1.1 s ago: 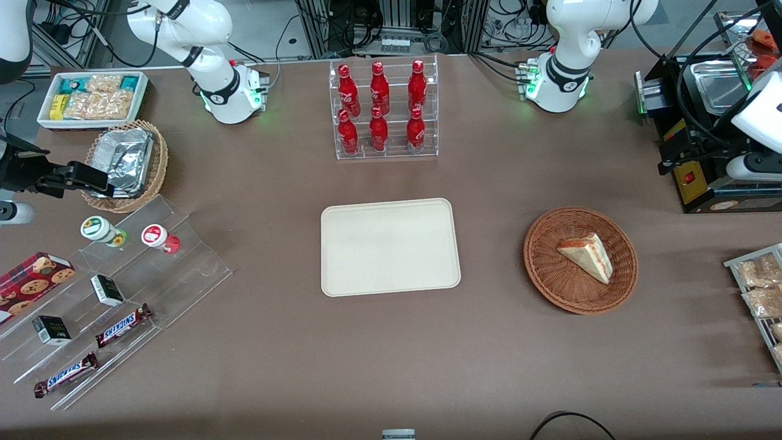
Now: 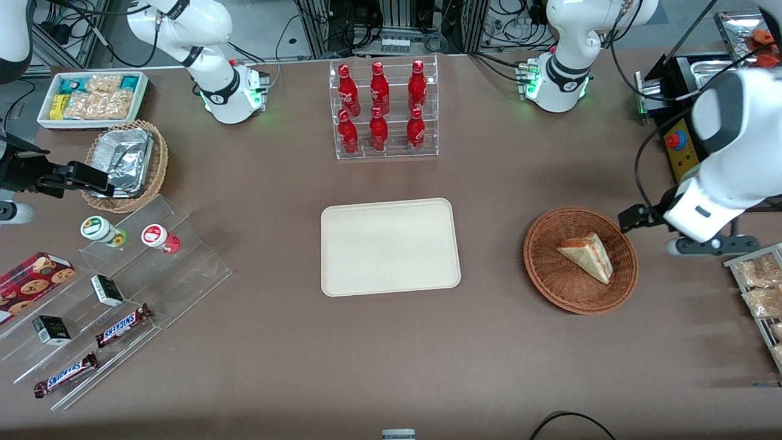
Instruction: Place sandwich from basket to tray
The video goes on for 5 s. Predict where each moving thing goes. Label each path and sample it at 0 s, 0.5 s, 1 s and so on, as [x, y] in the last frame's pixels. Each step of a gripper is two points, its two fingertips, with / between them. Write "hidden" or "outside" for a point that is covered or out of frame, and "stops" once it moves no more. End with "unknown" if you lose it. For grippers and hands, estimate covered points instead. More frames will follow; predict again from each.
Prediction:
triangular sandwich: [588, 255] [588, 255] [588, 255] [588, 255] [588, 255] [582, 255] [577, 254] [571, 253] [501, 249] [430, 245] [396, 241]
gripper: [623, 230]/[666, 228] [597, 253]/[630, 241] [590, 260]/[617, 242] [584, 262]/[610, 244] [581, 261]/[606, 243] [578, 257]/[589, 248] [586, 250]/[593, 246] [570, 237]/[577, 234] [498, 223]/[505, 221] [418, 219]/[425, 218] [390, 218]/[396, 218]

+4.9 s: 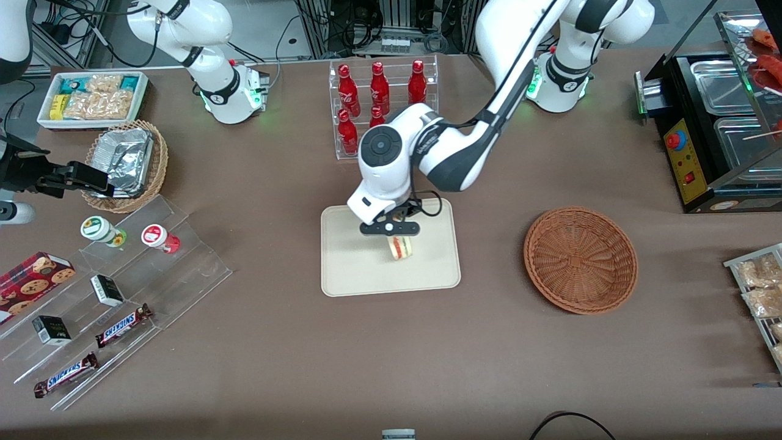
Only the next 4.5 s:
triangular sandwich: [398, 242] [383, 238] stops
gripper: [393, 219]/[399, 219] [377, 220]/[382, 220] [380, 222]/[385, 222] [373, 222]/[391, 223] [373, 210]/[408, 211] [438, 201]/[480, 193] [516, 186]/[562, 179] [594, 163]/[644, 163] [635, 163]/[686, 165] [639, 171]/[691, 173]

